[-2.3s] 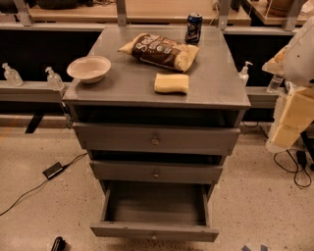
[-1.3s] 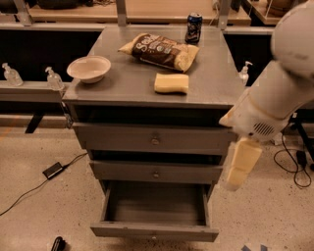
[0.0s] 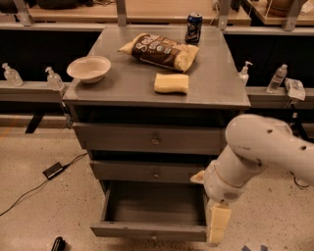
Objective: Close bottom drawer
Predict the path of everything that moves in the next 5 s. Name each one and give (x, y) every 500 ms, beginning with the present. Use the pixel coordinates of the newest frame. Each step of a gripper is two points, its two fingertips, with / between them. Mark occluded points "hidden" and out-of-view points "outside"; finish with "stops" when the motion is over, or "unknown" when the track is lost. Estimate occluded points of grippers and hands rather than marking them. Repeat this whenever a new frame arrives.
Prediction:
robot gripper with yellow fingers: (191, 179)/(212, 245) (188, 194)/(209, 249) (185, 201)/(203, 249) (184, 203)/(195, 249) (183, 210)/(194, 249) (182, 212)/(194, 249) (180, 227)/(194, 249) (175, 245)/(187, 249) outside outside outside

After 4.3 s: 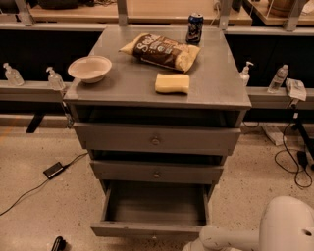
gray wooden drawer: (155, 211) (155, 211) (155, 211) (155, 211) (155, 211) (155, 207) (155, 204) (155, 199) (156, 195) stops
robot gripper with yellow fingers: outside outside (178, 249)/(180, 249) (178, 245)/(180, 248) (179, 240)/(180, 244) (177, 233)/(177, 237) (175, 231)/(176, 235) (174, 223)/(174, 226) (173, 217)/(174, 221) (172, 216)/(173, 219) (170, 212)/(171, 215)

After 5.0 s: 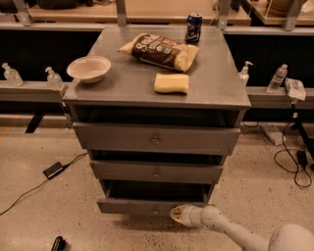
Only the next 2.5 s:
gray wooden drawer: (156, 193) (156, 190) (156, 188) (156, 186) (157, 183) (157, 183)
robot gripper with yellow fingers: (170, 212)/(171, 215) (170, 209)/(171, 212) (170, 206)/(170, 209) (170, 203)/(170, 206) (170, 198)/(170, 200) (169, 197)/(170, 200)

